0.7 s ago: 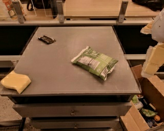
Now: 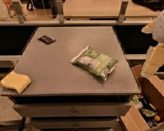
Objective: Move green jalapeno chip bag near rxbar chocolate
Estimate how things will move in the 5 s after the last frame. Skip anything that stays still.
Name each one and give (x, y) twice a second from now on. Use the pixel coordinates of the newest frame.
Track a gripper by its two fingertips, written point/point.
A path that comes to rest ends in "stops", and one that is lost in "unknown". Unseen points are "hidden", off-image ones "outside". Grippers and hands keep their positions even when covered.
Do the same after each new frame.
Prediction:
green jalapeno chip bag: (95, 63) (95, 63) (95, 63) (95, 63) (95, 63) (95, 63) (94, 62) (93, 62) (92, 62) (92, 60) (88, 56)
robot gripper: (145, 76)/(142, 31) (134, 77)/(132, 36) (121, 80)/(121, 41) (114, 81)/(114, 44) (111, 80)/(110, 46) (110, 79)/(109, 47) (109, 78)/(108, 53) (107, 76)/(107, 60) (106, 72)/(106, 63) (105, 67)/(105, 63) (101, 62)/(102, 58)

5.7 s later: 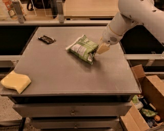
green jalapeno chip bag: (83, 49) (80, 46) (76, 42) (72, 40) (69, 37) (68, 36) (67, 36) (65, 36) (65, 37) (65, 39) (65, 39)
robot gripper: (96, 52)/(96, 49) (92, 49)/(92, 46) (88, 46)/(88, 43) (83, 45)/(84, 41) (79, 43)/(80, 40) (77, 42)/(78, 38) (75, 41)/(76, 38) (73, 41)/(74, 38) (71, 43)/(73, 37) (69, 46)/(74, 36) (72, 48)/(79, 32)

